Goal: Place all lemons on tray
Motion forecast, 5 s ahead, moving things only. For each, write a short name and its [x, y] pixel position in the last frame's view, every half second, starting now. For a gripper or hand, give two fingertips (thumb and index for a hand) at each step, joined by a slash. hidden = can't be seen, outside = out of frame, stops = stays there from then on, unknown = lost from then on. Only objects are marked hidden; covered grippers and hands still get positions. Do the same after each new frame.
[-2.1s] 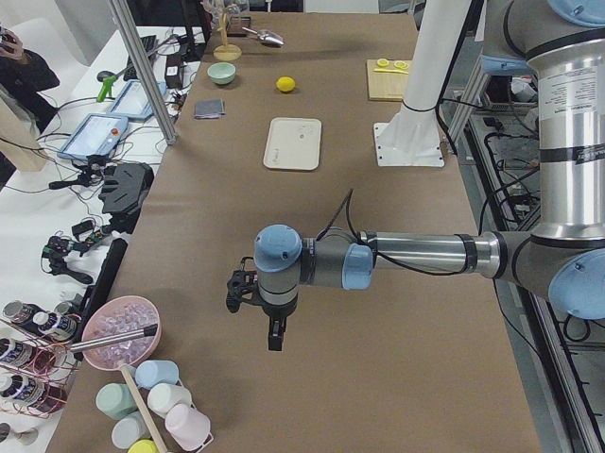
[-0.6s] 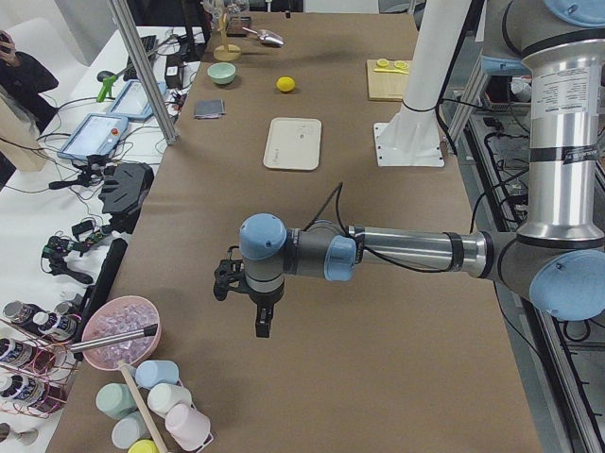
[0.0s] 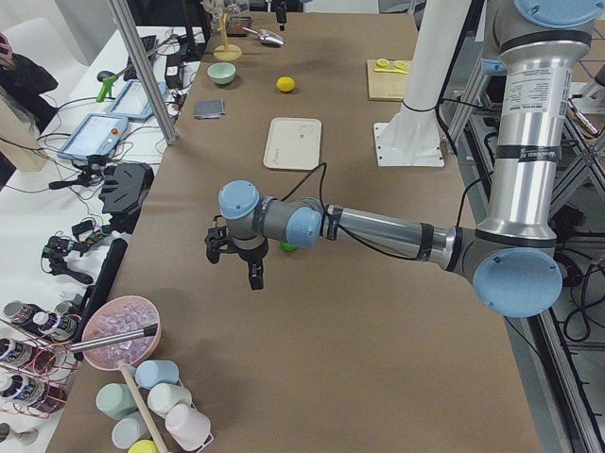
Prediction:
yellow lemon: [285, 84] [285, 84] [285, 84] [285, 84] [285, 84] [285, 84] [285, 84] [285, 85] [280, 90] [280, 98] [286, 109]
green lemon: [289, 243] [289, 243] [289, 243] [289, 243] [289, 243] [289, 243] [289, 243] [288, 238] [277, 197] [270, 174] hidden
left gripper: [257, 289]/[257, 280] [268, 274]/[268, 266] [279, 260]/[279, 251] [285, 255]/[285, 246] [285, 258]/[285, 250] [284, 258]/[285, 249] [286, 253]/[287, 244] [290, 244]/[290, 235] [275, 205]/[278, 195] [271, 175]/[274, 166] [278, 156]/[281, 148]
right gripper: [283, 30]/[283, 26] [282, 46]/[282, 41] [282, 62]/[282, 57] [283, 74]/[282, 69] [285, 81]/[284, 76] [285, 85]/[285, 80] [285, 87]/[285, 81] [285, 89]/[285, 83] [279, 94]/[280, 87] [279, 101]/[280, 95] [285, 112]/[285, 105]

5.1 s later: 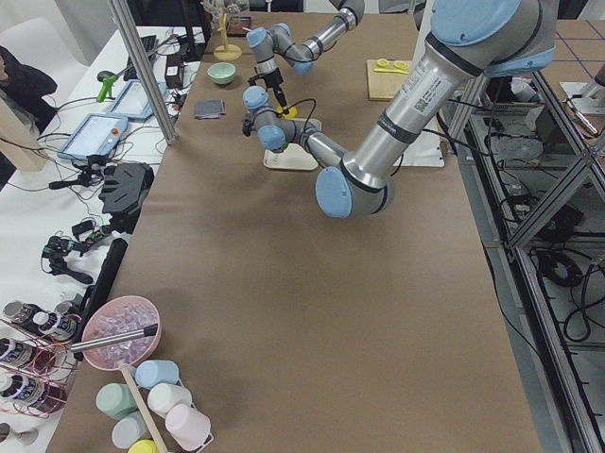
left gripper: [280, 152]/[283, 144] [272, 157]/[275, 150] [265, 163]/[267, 155] [248, 185]/[251, 178] [229, 226]/[233, 218] [245, 278]/[249, 269] [261, 330]/[265, 320] [267, 349]/[270, 338] stops
right gripper: [286, 114]/[286, 108] [286, 114]/[286, 107] [286, 113]/[286, 107] [280, 101]/[281, 94] [272, 77]/[274, 71] [280, 59]/[281, 54] [288, 41]/[288, 36] outside outside outside outside
bystander's hand: outside outside outside outside [3, 51]/[2, 41] [4, 49]/[2, 39] [5, 47]/[3, 37] [6, 51]/[3, 43] [6, 59]/[3, 53] [6, 66]/[3, 61] [6, 70]/[2, 65]

